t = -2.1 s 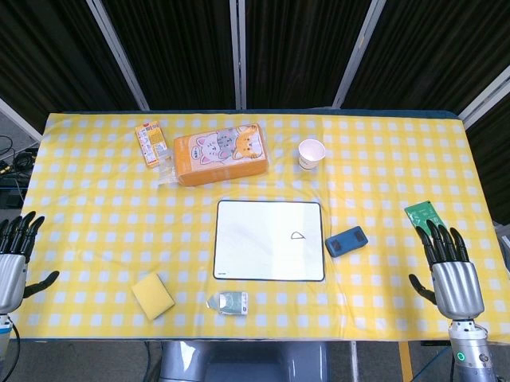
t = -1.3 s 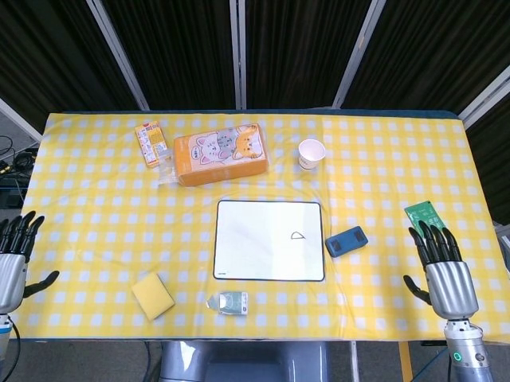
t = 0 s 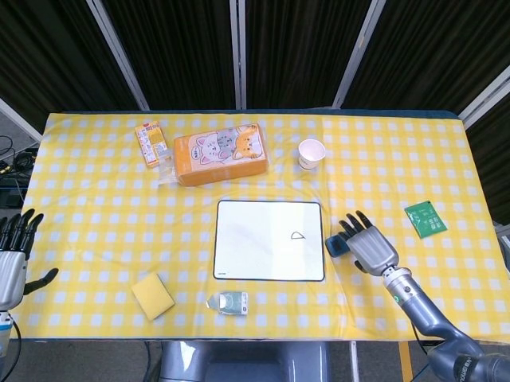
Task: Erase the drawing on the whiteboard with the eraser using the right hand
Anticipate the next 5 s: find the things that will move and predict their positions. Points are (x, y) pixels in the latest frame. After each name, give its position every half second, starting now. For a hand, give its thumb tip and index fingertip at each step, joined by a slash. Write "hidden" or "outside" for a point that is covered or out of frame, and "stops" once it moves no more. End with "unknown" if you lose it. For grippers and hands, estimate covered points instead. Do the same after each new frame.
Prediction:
blue whiteboard eraser: (346, 241) (346, 241) (346, 241) (346, 242) (340, 236) (327, 232) (308, 236) (288, 238) (284, 238) (283, 241) (270, 248)
right robot hand: (355, 262)/(339, 233) (351, 255)/(335, 225) (349, 255)/(333, 226) (347, 256)/(332, 228) (340, 250)/(328, 221) (325, 245)/(318, 217) (305, 248)/(298, 221) (287, 250)/(279, 223) (283, 249)/(275, 223) (282, 252)/(274, 227) (268, 259)/(260, 233)

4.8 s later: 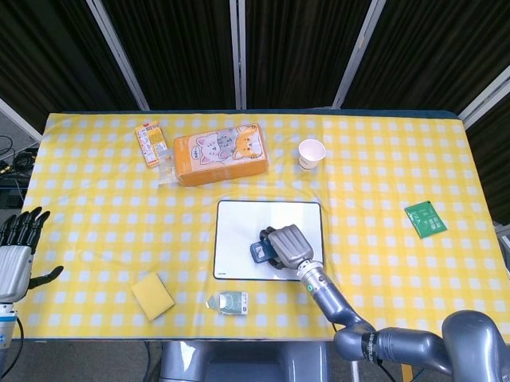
blue whiteboard eraser: (270, 248) (269, 247) (286, 234) (276, 242) (275, 241) (284, 236) (307, 228) (308, 221) (325, 223) (343, 230) (341, 233)
right robot hand: (269, 259)/(261, 234) (267, 258)/(259, 232) (284, 245)/(277, 219) (273, 253)/(266, 227) (273, 252)/(266, 226) (281, 248)/(276, 221) (303, 240)/(299, 214) (304, 233)/(299, 205) (320, 235)/(318, 207) (340, 242)/(336, 214) (348, 244)/(341, 210)

